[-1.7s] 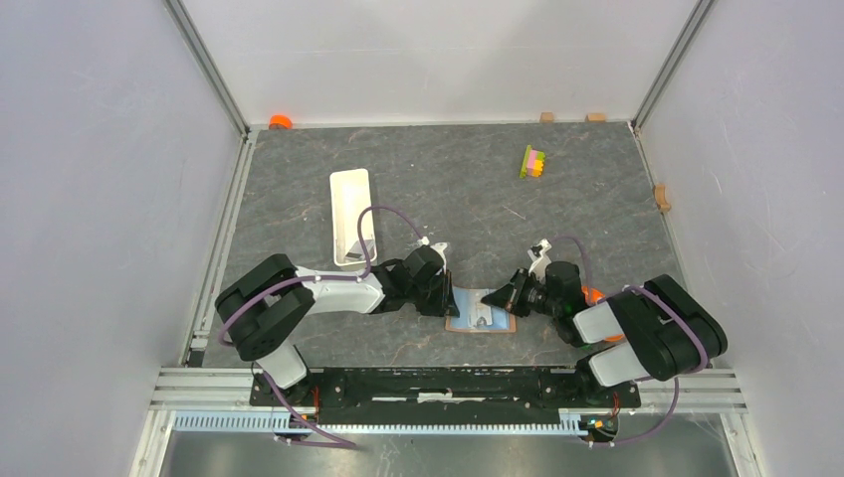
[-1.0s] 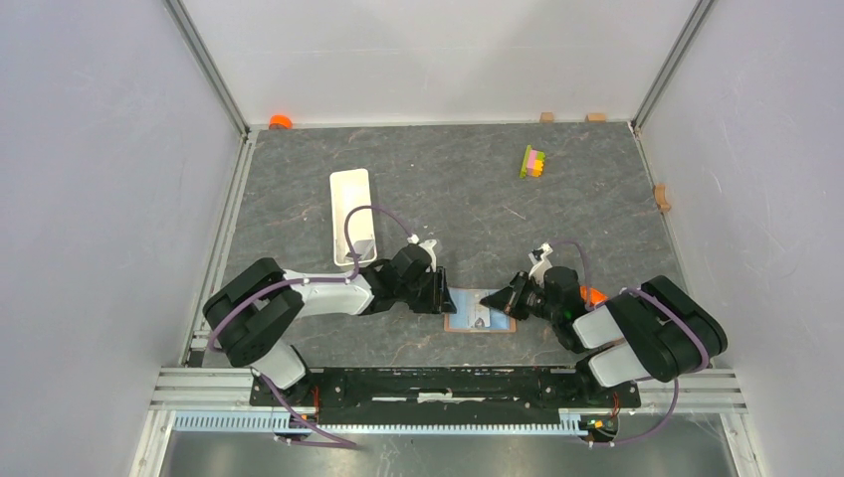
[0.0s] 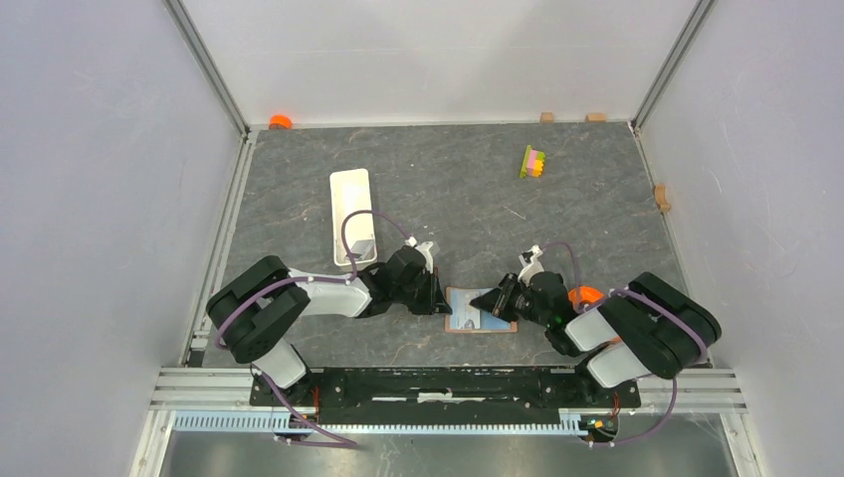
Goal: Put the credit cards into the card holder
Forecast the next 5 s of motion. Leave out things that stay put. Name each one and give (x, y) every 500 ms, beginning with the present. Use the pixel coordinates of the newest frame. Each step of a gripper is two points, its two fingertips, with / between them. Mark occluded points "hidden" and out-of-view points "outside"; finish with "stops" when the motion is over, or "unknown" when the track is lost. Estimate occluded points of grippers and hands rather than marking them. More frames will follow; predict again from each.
robot's left gripper: (450, 311)/(450, 311) (452, 311)/(452, 311) (453, 312)/(453, 312) (451, 314)/(454, 314) (447, 314)/(457, 314) (447, 319)/(447, 319) (446, 319)/(446, 319) (435, 312)/(444, 312) (371, 264)/(400, 262) (344, 249)/(373, 250) (358, 252)/(387, 260)
robot's right gripper: (472, 302)/(473, 303) (479, 295)/(491, 296) (471, 304)/(480, 304) (465, 305)/(475, 304) (486, 292)/(502, 290) (493, 309)/(505, 308) (484, 307)/(495, 306) (468, 310)/(482, 306) (454, 307)/(468, 300) (450, 295)/(467, 284) (453, 297)/(471, 285)

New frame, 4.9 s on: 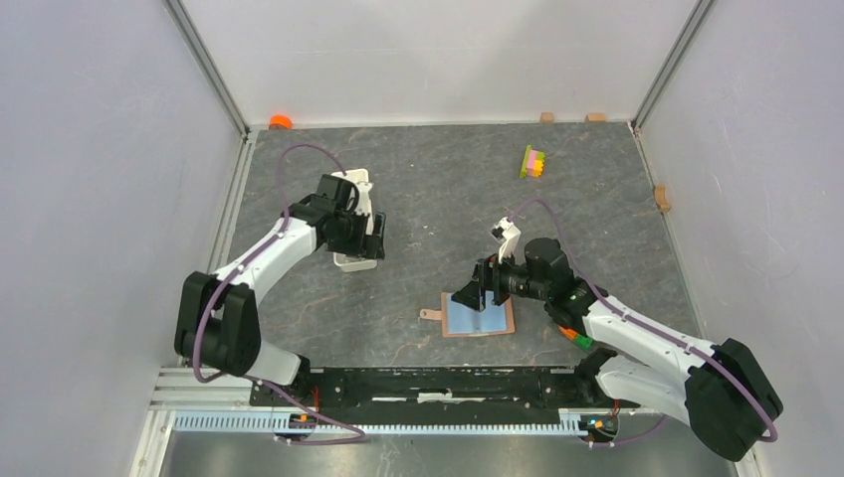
robot's left gripper: (355, 251)/(383, 256) (360, 255)/(389, 267) (364, 253)/(392, 267) (355, 242)/(387, 251) (361, 250)/(392, 257) (377, 250)/(406, 256) (386, 249)/(404, 253) (388, 248)/(401, 250) (372, 232)/(396, 238) (380, 229)/(400, 239) (387, 237)/(404, 246)

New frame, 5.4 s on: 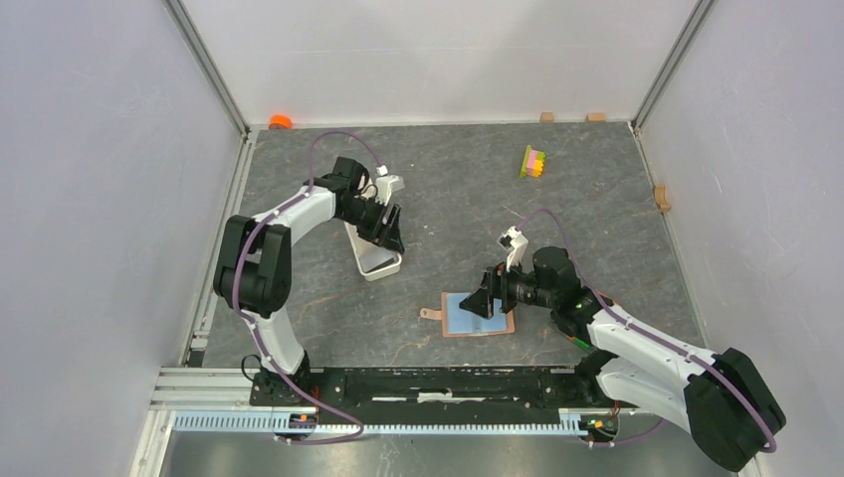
white rectangular tray: (369, 229) (369, 229) (369, 229) (369, 229) (378, 232) (394, 239) (411, 248) (422, 250) stops
silver credit card: (378, 260) (378, 260) (378, 260) (378, 260) (379, 264) (387, 269) (398, 274) (405, 276) stops
robot's left gripper: (391, 245)/(403, 251) (388, 246)/(398, 252) (356, 223)/(385, 226) (341, 240)/(363, 235) (360, 242)/(361, 241) (401, 245)/(402, 245) (384, 223)/(410, 232) (365, 271)/(392, 268) (377, 275)/(391, 272) (379, 273)/(390, 270) (386, 273)/(391, 272)
robot's right gripper: (461, 303)/(477, 292) (461, 303)/(478, 291) (439, 271)/(456, 252) (409, 259)/(421, 243) (410, 261)/(421, 245) (420, 268)/(434, 251) (422, 265)/(437, 250) (406, 263)/(419, 250) (399, 282)/(408, 273) (403, 276)/(403, 276) (409, 274)/(409, 274)

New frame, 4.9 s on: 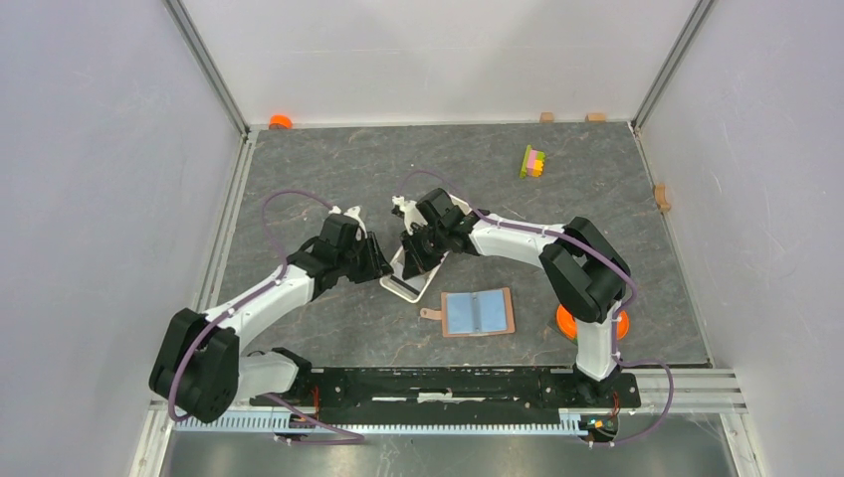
white rectangular tray: (426, 249) (424, 243) (424, 241) (425, 241) (425, 242) (418, 244) (417, 244) (416, 248) (412, 254) (408, 262) (407, 265)
silver credit card: (409, 277) (416, 273) (417, 272) (414, 274) (412, 275) hidden hidden hidden hidden (406, 298) (406, 300)
robot's right gripper: (408, 274)/(408, 274) (418, 262)/(418, 262) (415, 268)/(415, 268) (414, 271)/(414, 271) (412, 272)/(412, 272) (403, 274)/(403, 274) (402, 275)/(402, 275) (398, 279)/(402, 275) (395, 292)/(406, 280) (391, 305)/(400, 294) (389, 311)/(397, 301)

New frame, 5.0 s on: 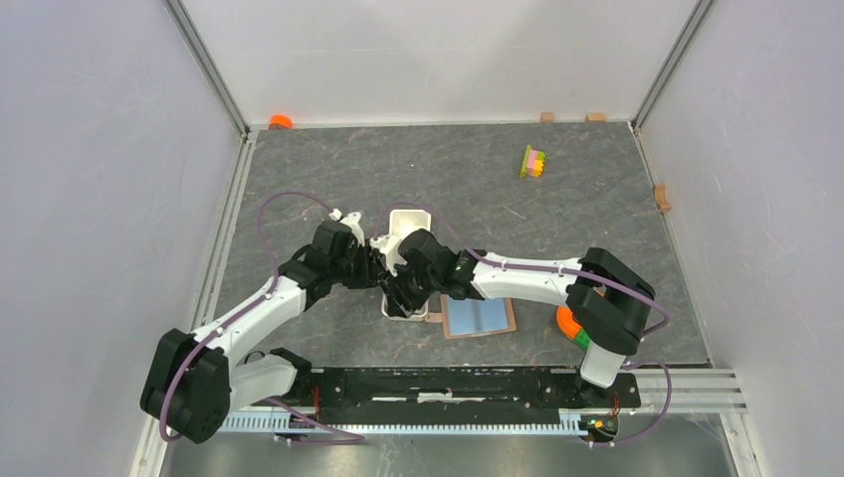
silver credit card: (406, 300) (406, 302) (406, 301) (423, 301) (459, 309) (486, 315) (486, 316) (483, 315) (480, 314) stops
robot's left gripper: (378, 278)/(389, 277) (378, 276)/(389, 276) (377, 274)/(388, 274) (369, 264)/(385, 264) (418, 274)/(436, 277) (448, 301)/(468, 303) (450, 309)/(470, 311) (448, 313)/(465, 315) (442, 314)/(459, 315) (436, 313)/(451, 315) (437, 314)/(446, 315)
robot's right gripper: (390, 312)/(397, 302) (396, 304)/(396, 303) (395, 293)/(395, 293) (429, 261)/(429, 261) (497, 297)/(497, 297) (488, 301)/(488, 301) (487, 305)/(487, 305) (484, 304)/(484, 304) (481, 302)/(481, 302) stops

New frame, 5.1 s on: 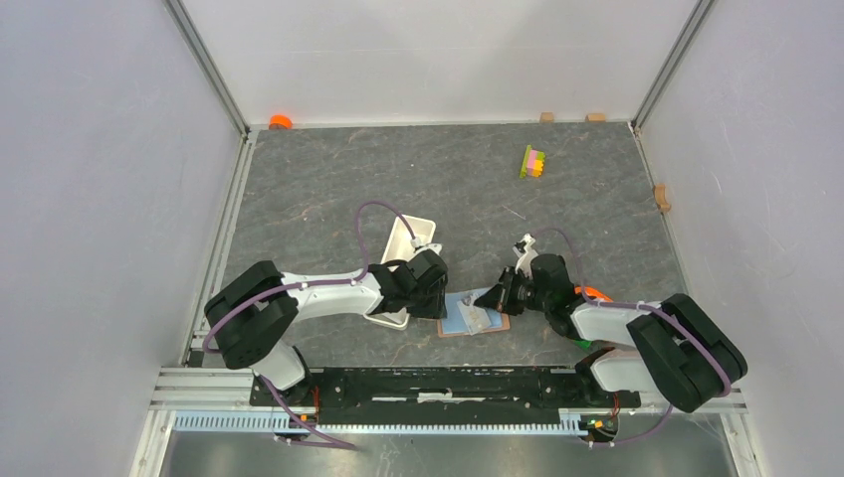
robot's right gripper: (477, 301)/(477, 301) (473, 297)/(473, 297) (470, 301)/(470, 301) (473, 294)/(484, 294) (473, 307)/(484, 306) (460, 315)/(470, 313) (465, 295)/(481, 291) (490, 299)/(505, 296) (488, 305)/(496, 303) (478, 310)/(483, 309) (464, 315)/(472, 312)

